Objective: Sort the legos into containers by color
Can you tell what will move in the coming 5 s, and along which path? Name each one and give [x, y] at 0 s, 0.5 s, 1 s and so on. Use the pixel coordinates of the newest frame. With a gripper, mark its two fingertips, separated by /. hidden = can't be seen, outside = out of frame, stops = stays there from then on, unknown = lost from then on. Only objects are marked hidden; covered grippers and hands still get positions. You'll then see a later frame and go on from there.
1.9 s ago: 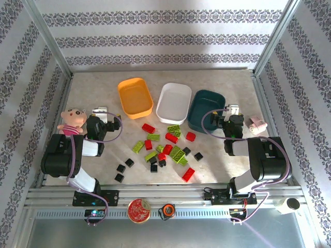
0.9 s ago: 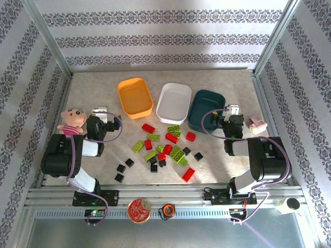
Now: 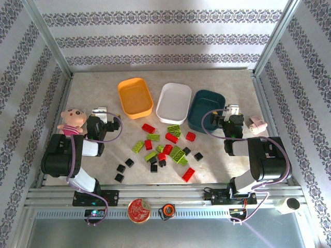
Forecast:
teal container: [206, 112] [206, 112] [206, 112] [206, 112] [206, 112] [206, 112] [202, 109] [199, 107] stops
robot's left gripper: [99, 115]/[116, 115] [87, 104]/[105, 99] [109, 104]/[117, 96] [115, 106]/[125, 100] [122, 112]/[126, 110] [124, 111]/[126, 110] [124, 113]/[126, 112] [117, 106]/[128, 101] [114, 120]/[127, 115] [115, 126]/[127, 120] [113, 126]/[125, 120]
robot's right gripper: [216, 112]/[234, 113] [228, 96]/[246, 102] [218, 102]/[230, 113] [212, 108]/[225, 118] [213, 110]/[228, 119] [212, 113]/[221, 118] [206, 112]/[213, 114] [201, 106]/[215, 110] [187, 129]/[202, 131] [187, 132]/[200, 136] [187, 133]/[194, 135]

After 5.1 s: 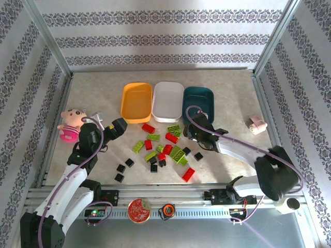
small black brick: [199, 157] [199, 157] [199, 157] [199, 157] hidden hidden hidden [167, 106] stops
robot's left gripper: [113, 126]/[125, 120] [113, 130]/[125, 124] [114, 132]/[126, 126] [114, 132]/[127, 126] [114, 134]/[127, 127] [114, 134]/[127, 127] [114, 134]/[126, 127] [112, 136]/[124, 129] [118, 142]/[132, 138] [127, 146]/[141, 148] [131, 147]/[140, 148]
robot's right gripper: [187, 130]/[193, 132] [195, 104]/[202, 106] [195, 107]/[208, 111] [196, 149]/[209, 151] [193, 157]/[206, 158] [197, 157]/[203, 156] [175, 116]/[181, 115] [164, 103]/[173, 103] [168, 108]/[179, 108] [174, 117]/[185, 117] [176, 115]/[187, 115]

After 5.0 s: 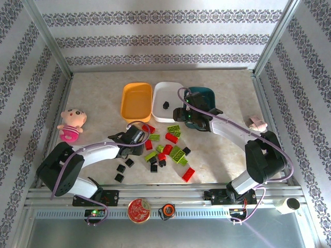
robot's left gripper: [131, 147]/[140, 148] [135, 132]/[140, 133] [132, 104]/[137, 103] [130, 105]/[143, 102] [128, 125]/[144, 123] [127, 131]/[143, 130] [126, 132]/[142, 130] [126, 131]/[141, 129] [125, 131]/[141, 129] [124, 131]/[140, 129] [121, 129]/[137, 127]
robot's right gripper: [176, 115]/[187, 115] [180, 117]/[191, 118] [185, 129]/[197, 130] [180, 141]/[191, 140] [182, 165]/[195, 162] [183, 172]/[197, 171] [186, 173]/[196, 171] [185, 166]/[194, 165] [183, 173]/[195, 171] [190, 164]/[195, 163] [195, 112]/[199, 112]

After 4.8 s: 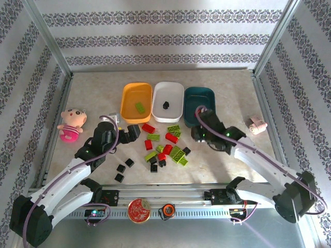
small black brick: [129, 163] [129, 163] [129, 163] hidden hidden hidden hidden hidden [163, 115] stops
robot's left gripper: [122, 129]/[138, 127] [121, 132]/[137, 130] [122, 139]/[138, 138] [124, 157]/[139, 159] [126, 161]/[136, 163] [136, 153]/[142, 154] [160, 108]/[166, 108] [157, 107]/[168, 108] [140, 137]/[154, 138] [124, 161]/[138, 163] [122, 168]/[134, 170]
robot's right gripper: [194, 132]/[199, 132] [192, 106]/[198, 107] [187, 107]/[199, 109] [185, 123]/[197, 124] [188, 119]/[199, 120] [188, 120]/[200, 121] [190, 125]/[202, 127] [190, 126]/[202, 128] [189, 129]/[201, 130] stops

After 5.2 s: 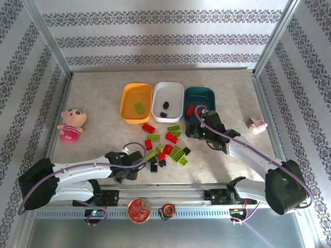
robot's left gripper: [123, 171]/[133, 173] [129, 167]/[136, 169] [162, 115]/[168, 116] [164, 108]/[173, 109] [148, 123]/[160, 126] [120, 166]/[133, 166] [113, 177]/[126, 176] [119, 178]/[125, 178] [140, 147]/[145, 147] [161, 101]/[166, 101] [158, 98]/[172, 98]

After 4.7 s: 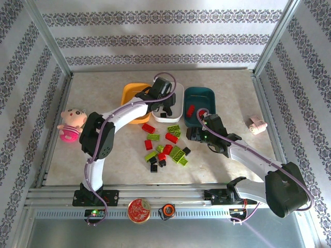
long red brick: [172, 138] [172, 138] [172, 138] [172, 138] [171, 137] [171, 137] [172, 136] [191, 116] [195, 117] hidden hidden
robot's left gripper: [160, 98]/[171, 98] [152, 105]/[167, 105] [140, 133]/[156, 133] [137, 135]/[153, 135] [134, 138]/[149, 138] [133, 138]/[149, 138] [132, 138]/[148, 138] [132, 138]/[148, 138] [136, 145]/[152, 147] [139, 152]/[152, 157] [143, 142]/[154, 144]
robot's right gripper: [189, 132]/[200, 134] [185, 140]/[196, 140] [177, 146]/[188, 143] [173, 140]/[182, 138] [168, 140]/[174, 138] [168, 142]/[173, 140] [171, 142]/[174, 141] [186, 124]/[189, 124] [190, 110]/[200, 112] [187, 118]/[198, 118] [188, 118]/[199, 119]

